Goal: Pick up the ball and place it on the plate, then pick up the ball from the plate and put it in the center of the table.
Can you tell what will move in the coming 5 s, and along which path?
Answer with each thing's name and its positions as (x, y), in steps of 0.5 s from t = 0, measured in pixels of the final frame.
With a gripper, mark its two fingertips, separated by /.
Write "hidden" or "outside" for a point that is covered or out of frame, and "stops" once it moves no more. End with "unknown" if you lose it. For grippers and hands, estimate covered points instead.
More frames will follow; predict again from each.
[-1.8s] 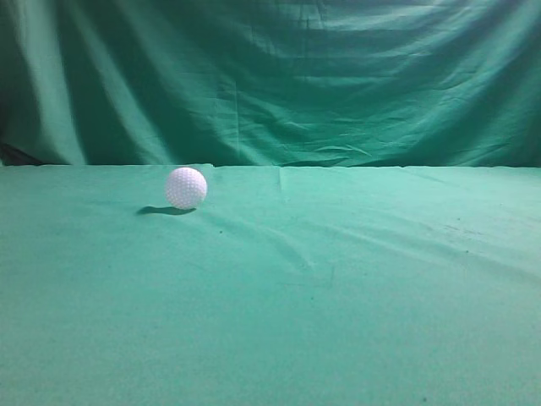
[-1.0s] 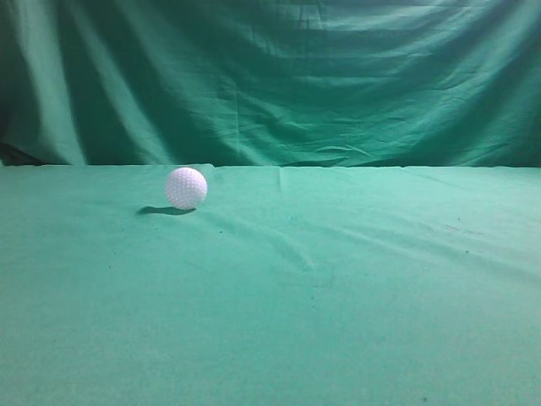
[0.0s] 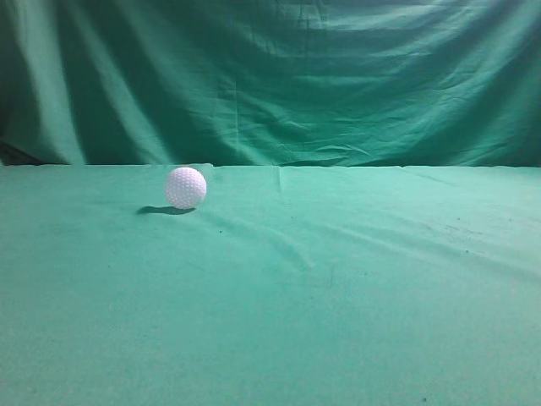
white golf ball: (186, 188) (186, 188) (186, 188) (186, 188) (186, 188) (186, 188) (186, 188) (185, 187) (181, 185) (183, 146) (102, 17)
left gripper: outside outside outside outside outside (127, 123)/(148, 125) (147, 160)/(217, 161) (163, 196)/(219, 201) (163, 200)/(204, 205) (166, 166)/(200, 169) (90, 40)/(129, 33)

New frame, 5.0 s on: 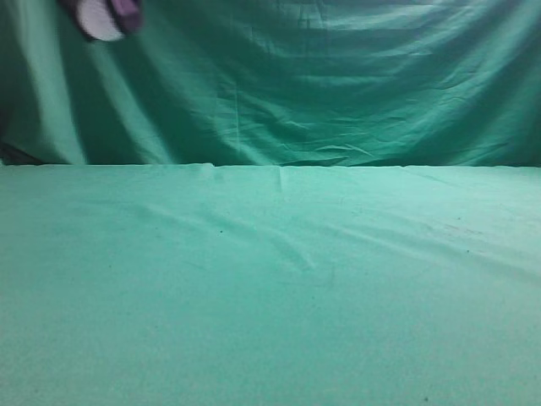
white golf ball: (102, 17) hidden hidden hidden hidden hidden hidden (45, 232) (197, 259) (393, 292) (539, 303)

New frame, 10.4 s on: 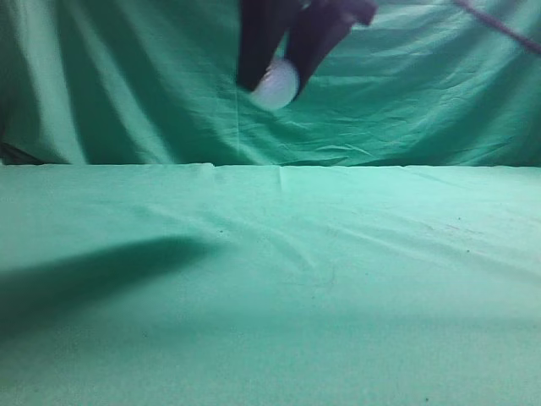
white golf ball: (273, 85) (211, 142) (188, 181) (190, 188) stops
right gripper: (246, 89)/(292, 97) (186, 152)/(229, 151) (162, 195)/(208, 186) (155, 169)/(218, 160) (177, 42)/(206, 47) outside outside outside outside outside outside

